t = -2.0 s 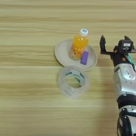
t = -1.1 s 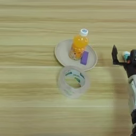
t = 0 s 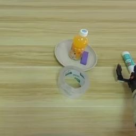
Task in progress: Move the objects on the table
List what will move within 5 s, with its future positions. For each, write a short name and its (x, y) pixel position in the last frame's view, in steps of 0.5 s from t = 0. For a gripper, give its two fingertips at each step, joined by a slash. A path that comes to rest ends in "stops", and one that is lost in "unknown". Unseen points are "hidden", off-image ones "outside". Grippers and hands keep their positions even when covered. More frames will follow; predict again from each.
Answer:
green and white glue stick: (129, 62) (129, 62) (129, 62) (121, 60) (108, 57) (104, 57) (103, 57) stops
black robot gripper: (118, 64)/(135, 62) (117, 64)/(135, 63) (119, 64)/(135, 62) (117, 63)/(126, 62) (105, 60)/(113, 59) (101, 59)/(109, 58) (100, 59)/(108, 58) (97, 59)/(110, 58) (95, 60)/(115, 58) (99, 56)/(120, 55) (99, 54)/(119, 52)

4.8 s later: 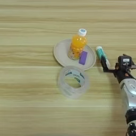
orange juice bottle: (78, 45) (78, 45) (78, 45) (78, 45) (78, 45) (78, 45) (78, 45) (79, 41) (100, 32) (121, 40) (125, 48)
black robot gripper: (102, 55)/(123, 54) (93, 53)/(114, 49) (84, 51)/(104, 44) (78, 50)/(96, 42) (72, 49)/(90, 42) (68, 45)/(85, 39) (67, 43)/(83, 37) (69, 39)/(85, 35) (89, 28)/(107, 26) (111, 36)/(129, 36) (114, 45)/(131, 44)

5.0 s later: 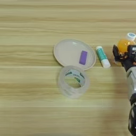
black robot gripper: (114, 45)/(131, 44) (113, 44)/(133, 44) (111, 48)/(134, 48) (111, 52)/(134, 52) (112, 57)/(135, 56) (110, 64)/(132, 64) (102, 61)/(122, 56) (92, 59)/(112, 55) (83, 58)/(101, 55) (75, 57)/(91, 54) (73, 58)/(88, 55)

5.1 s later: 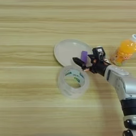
green and white glue stick: (103, 57) (104, 57) (106, 57) (108, 57) stops
purple rectangular block: (84, 58) (88, 58) (87, 58) (86, 57) (84, 57) (83, 56) (75, 48) (51, 45) (43, 55) (43, 56) (42, 56)
beige plate: (75, 55) (79, 55) (80, 54) (80, 54) (80, 54) stops
black robot gripper: (72, 58)/(88, 55) (75, 58)/(91, 55) (75, 59)/(90, 56) (76, 59)/(89, 56) (79, 59)/(87, 57) (79, 57)/(86, 55) (72, 49)/(78, 47) (48, 46)/(54, 43) (40, 56)/(46, 52) (40, 57)/(45, 53) (39, 57)/(45, 52)

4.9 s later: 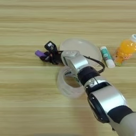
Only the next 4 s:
clear tape roll: (73, 82) (73, 82) (73, 82) (73, 82) (73, 82) (73, 82) (75, 84) (77, 85) (79, 87)
black robot gripper: (40, 57)/(44, 53) (39, 55)/(45, 49) (39, 54)/(46, 46) (41, 53)/(50, 44) (56, 57)/(68, 46) (71, 61)/(86, 47) (72, 67)/(85, 53) (72, 74)/(84, 59) (72, 81)/(84, 65)

